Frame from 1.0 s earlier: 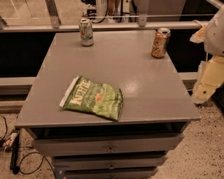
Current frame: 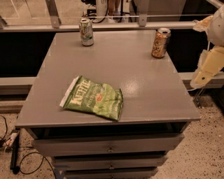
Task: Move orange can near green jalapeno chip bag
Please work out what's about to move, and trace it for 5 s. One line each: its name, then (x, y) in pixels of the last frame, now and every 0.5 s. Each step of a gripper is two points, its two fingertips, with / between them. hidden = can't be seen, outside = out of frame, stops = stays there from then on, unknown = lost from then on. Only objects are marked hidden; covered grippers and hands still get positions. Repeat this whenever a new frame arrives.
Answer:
orange soda can: (161, 43) (161, 43) (161, 43) (161, 43) (161, 43) (161, 43) (161, 43) (159, 43) (158, 43) (155, 42) (151, 42)
robot gripper: (193, 86)/(194, 28) (185, 72)/(190, 24) (175, 63)/(185, 19) (167, 56)/(181, 17) (163, 52)/(182, 20) (158, 50)/(176, 25) (153, 49)/(169, 31) (152, 46)/(164, 33) (152, 43)/(159, 34) (149, 42)/(157, 32) (145, 43)/(153, 33)

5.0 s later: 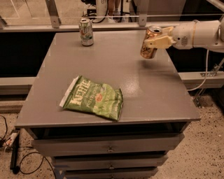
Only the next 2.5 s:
orange soda can: (151, 42) (134, 51) (123, 61) (117, 68) (115, 69) (115, 69)
robot gripper: (145, 43)/(153, 33) (127, 52)/(136, 41) (116, 62)/(125, 50) (110, 70)/(118, 58) (107, 71)/(115, 59) (107, 73)/(116, 59)

